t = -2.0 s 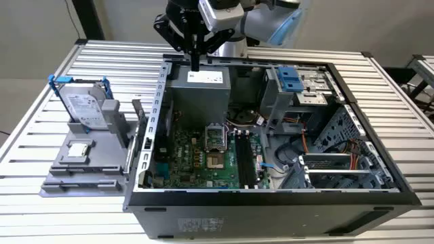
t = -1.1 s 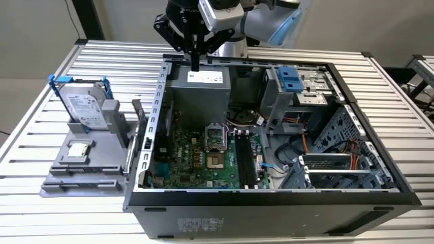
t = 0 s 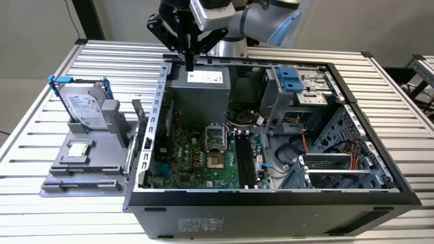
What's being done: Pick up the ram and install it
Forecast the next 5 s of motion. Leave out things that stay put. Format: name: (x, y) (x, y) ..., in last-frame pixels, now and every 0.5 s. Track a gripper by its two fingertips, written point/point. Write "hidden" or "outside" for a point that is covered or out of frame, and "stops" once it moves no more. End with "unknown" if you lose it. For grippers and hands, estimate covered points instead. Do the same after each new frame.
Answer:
gripper: (188, 68)/(188, 68) (182, 68)/(182, 68) (177, 68)/(177, 68) (175, 68)/(175, 68) (174, 68)/(174, 68) (173, 68)/(173, 68) (173, 68)/(173, 68) (172, 67)/(172, 67) stops

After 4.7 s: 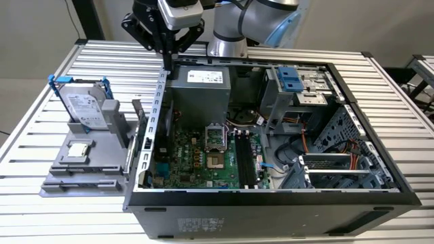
gripper: (169, 67)/(169, 67) (169, 67)/(169, 67) (168, 67)/(168, 67) (167, 67)/(167, 67) (166, 67)/(166, 67) (165, 67)/(165, 67) (152, 67)/(152, 67) (140, 66)/(140, 66) (127, 66)/(127, 66) (114, 66)/(114, 66) (102, 65)/(102, 65)

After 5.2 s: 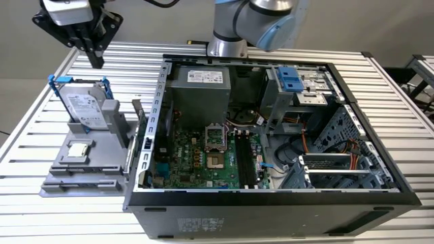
gripper: (98, 65)/(98, 65) (89, 64)/(89, 64) (84, 64)/(84, 64) (84, 64)/(84, 64) (84, 65)/(84, 65) (80, 73)/(80, 73) (76, 82)/(76, 82) (72, 92)/(72, 92) (67, 103)/(67, 103) (65, 107)/(65, 107) (65, 107)/(65, 107)

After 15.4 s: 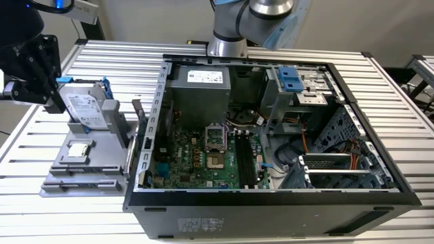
gripper: (58, 109)/(58, 109) (58, 109)/(58, 109) (63, 84)/(43, 126) (64, 84)/(44, 126) (65, 87)/(46, 128) (66, 91)/(48, 132) (59, 96)/(39, 137) (58, 105)/(38, 149) (57, 109)/(37, 152) (58, 112)/(38, 155) (58, 115)/(40, 157)

